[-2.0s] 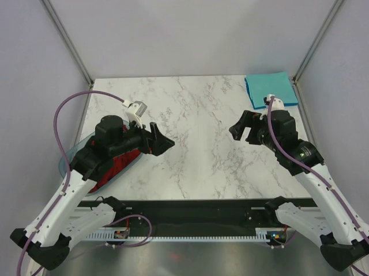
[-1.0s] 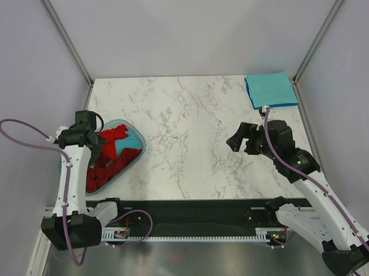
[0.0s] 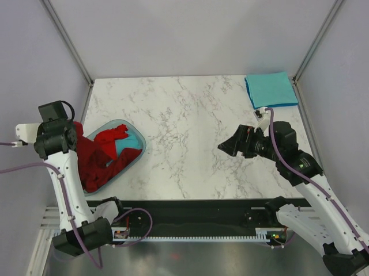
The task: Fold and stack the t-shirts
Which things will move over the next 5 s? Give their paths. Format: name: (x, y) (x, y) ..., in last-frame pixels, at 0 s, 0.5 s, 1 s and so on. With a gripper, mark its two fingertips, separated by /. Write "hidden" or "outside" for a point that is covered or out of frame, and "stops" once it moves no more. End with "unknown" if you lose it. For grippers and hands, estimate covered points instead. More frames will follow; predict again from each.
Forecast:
dark red t-shirt: (99, 162) (99, 119) (119, 101) (161, 99) (187, 97) (191, 110) (186, 140) (186, 143) (186, 144) (191, 138) (208, 117)
robot's left gripper: (68, 131)/(68, 131) (51, 53)/(51, 53) (95, 4)/(95, 4) (188, 33)/(188, 33) outside (184, 3)/(184, 3) (154, 94)/(154, 94) (156, 106)/(156, 106) (158, 108)/(158, 108) (158, 110)/(158, 110) (146, 77)/(146, 77)
robot's right gripper: (219, 146)/(233, 146) (220, 143)/(234, 144) (220, 130)/(234, 131) (222, 127)/(237, 128) (225, 127)/(238, 128) (228, 126)/(242, 129) (223, 134)/(236, 138) (210, 138)/(220, 139) (207, 139)/(216, 141) (214, 141)/(214, 141) (261, 88)/(261, 88)

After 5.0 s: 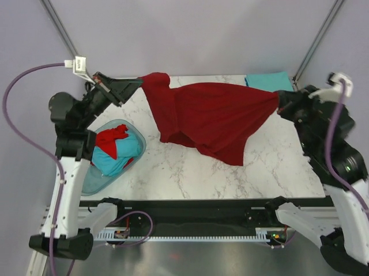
dark red t-shirt: (210, 116) (213, 133) (202, 141) (220, 127) (231, 144) (222, 148) (222, 148) (223, 148) (226, 147) (228, 120) (228, 139)
robot's left gripper: (142, 79)/(142, 79) (137, 76)/(137, 76) (165, 64)/(165, 64) (174, 89)/(174, 89) (158, 112)/(164, 110) (199, 138)/(205, 137) (208, 126)/(214, 125) (211, 129)/(211, 129) (192, 116)/(192, 116) (160, 78)/(160, 78) (189, 142)/(189, 142)
robot's right gripper: (281, 90)/(281, 90) (328, 94)/(328, 94) (274, 91)/(274, 91) (284, 85)/(284, 85) (281, 111)/(281, 111) (263, 137)/(263, 137) (259, 142)/(259, 142) (261, 139)/(261, 139) (275, 122)/(275, 122) (307, 68)/(307, 68) (291, 116)/(291, 116)

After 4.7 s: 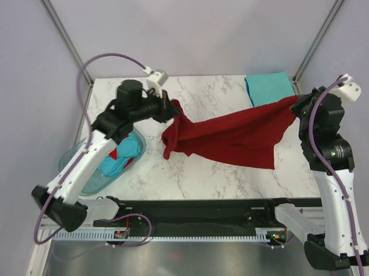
dark red t-shirt: (232, 135) (225, 143) (225, 144) (223, 107) (225, 125) (223, 151) (208, 105) (212, 88) (213, 125) (210, 153) (210, 144)
robot's left gripper: (180, 111)/(180, 111) (184, 140)/(186, 140) (178, 135)/(178, 135) (148, 50)/(148, 50) (99, 79)/(99, 79) (142, 52)/(142, 52) (142, 41)/(142, 41) (94, 47)/(94, 47) (49, 71)/(49, 71) (137, 22)/(137, 22) (167, 76)/(167, 76)
robot's right gripper: (303, 95)/(303, 95) (286, 120)/(286, 120) (283, 115)/(283, 115) (317, 54)/(317, 54) outside (319, 57)/(319, 57) (292, 44)/(292, 44) (350, 58)/(350, 58) outside (319, 55)/(319, 55) (273, 86)/(273, 86)

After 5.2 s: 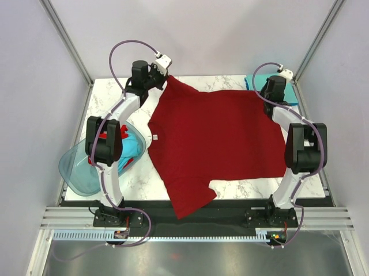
dark red t-shirt: (211, 139) (213, 139) (214, 140) (215, 145) (215, 149) stops
robot's left gripper: (169, 76)/(169, 76) (169, 82)/(169, 82) (165, 89)/(165, 89) (162, 102)/(162, 102) (162, 114)/(162, 114) (161, 127)/(161, 127) (162, 133)/(162, 133) (163, 137)/(163, 137) stops
robot's right gripper: (266, 90)/(266, 90) (271, 84)/(271, 84) (273, 88)/(273, 88) (275, 95)/(275, 95) (274, 104)/(274, 104) (274, 112)/(274, 112) (277, 115)/(277, 115) (275, 114)/(282, 119) (277, 118)/(283, 126) (276, 117)/(279, 125) (282, 114)/(282, 114)

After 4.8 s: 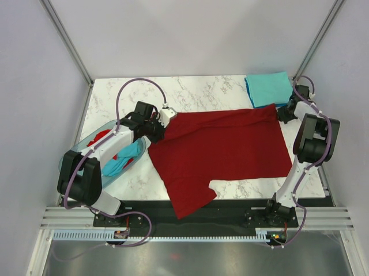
robot's left gripper: (164, 138)/(164, 138) (163, 139)/(163, 139) (163, 141)/(165, 143) (175, 119)/(177, 121) (173, 123)/(175, 124) stops
robot's right gripper: (278, 118)/(278, 118) (282, 121)/(282, 121) (279, 110)/(285, 114) (273, 111)/(279, 115) (277, 116)/(280, 118) (280, 113)/(283, 116) (277, 117)/(282, 121) (283, 128)/(283, 128) (283, 125)/(286, 128) (279, 124)/(283, 130) (286, 134)/(286, 134)

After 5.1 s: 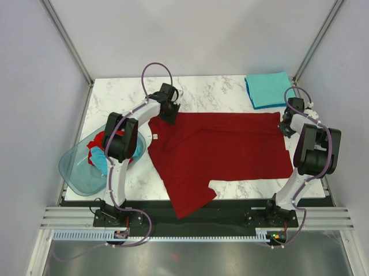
robot's left gripper: (171, 122)/(174, 123) (173, 117)/(177, 118) (172, 123)/(176, 124) (171, 118)/(175, 119) (180, 154)/(182, 155) (172, 181)/(174, 182) (170, 185)/(172, 185) (169, 175)/(172, 176) (163, 148)/(167, 147) (166, 150)/(170, 150) (170, 150)/(170, 150)
robot's right gripper: (286, 134)/(286, 134) (279, 115)/(282, 117) (275, 115)/(277, 117) (277, 111)/(280, 115) (260, 112)/(265, 115) (231, 127)/(237, 129) (203, 115)/(211, 115) (188, 116)/(194, 114) (184, 122)/(190, 120) (184, 124)/(188, 121) (188, 124)/(188, 124)

